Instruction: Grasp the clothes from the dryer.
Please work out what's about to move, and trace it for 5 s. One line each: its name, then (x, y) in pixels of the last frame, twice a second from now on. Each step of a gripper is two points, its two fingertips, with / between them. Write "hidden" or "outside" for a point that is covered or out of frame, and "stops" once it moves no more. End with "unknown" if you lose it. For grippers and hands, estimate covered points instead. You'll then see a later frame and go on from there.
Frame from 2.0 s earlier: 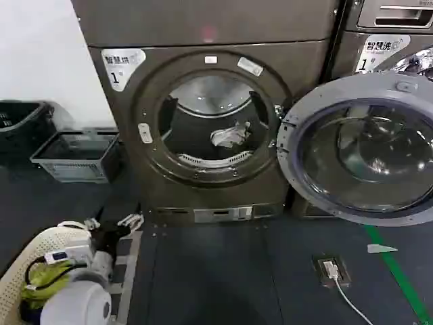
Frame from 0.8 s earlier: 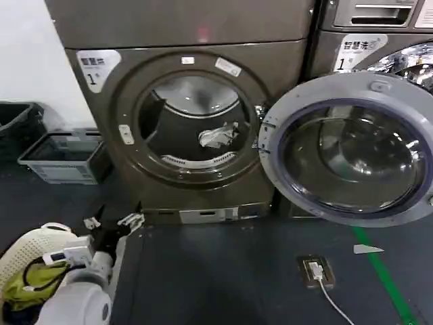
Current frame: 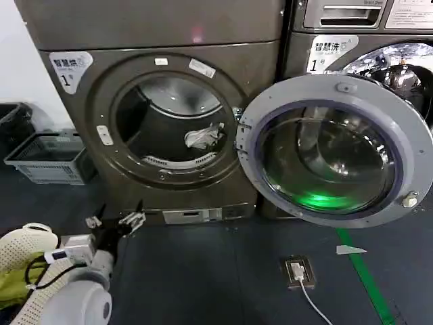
light gray cloth: (204, 137) (198, 137) (191, 138) (191, 139) (191, 146) (191, 152) (189, 158) (187, 166) (187, 173) (185, 182) (182, 190)
robot's left gripper: (113, 215)/(142, 212) (114, 216)/(142, 213) (115, 217)/(144, 214) (117, 217)/(145, 215) (117, 218)/(146, 216) (119, 218)/(147, 216) (118, 218)/(147, 216) (120, 219)/(148, 218) (120, 220)/(148, 219) (121, 221)/(149, 219) (123, 218)/(151, 217)

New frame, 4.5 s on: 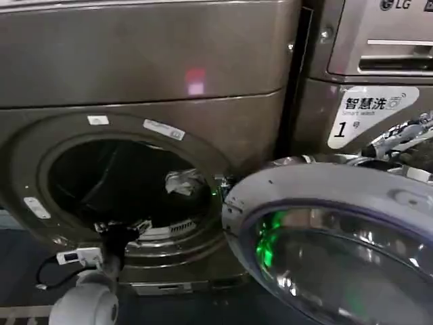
light gray cloth: (185, 182) (182, 190) (179, 197) stops
robot's left gripper: (121, 221)/(149, 219) (123, 218)/(151, 217) (132, 209)/(157, 208) (142, 192)/(164, 191) (147, 181)/(168, 181) (155, 172)/(174, 179) (174, 167)/(184, 184) (185, 180)/(187, 199) (185, 184)/(185, 203) (186, 191)/(188, 209) (187, 202)/(189, 220)

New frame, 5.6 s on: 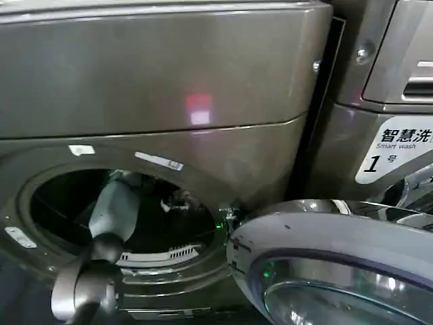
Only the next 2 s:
light gray cloth: (181, 200) (175, 192) (170, 181) hidden hidden
robot's left gripper: (186, 214)/(186, 214) (183, 210)/(183, 210) (181, 161)/(181, 161) (163, 136)/(163, 136) (159, 138)/(159, 138)

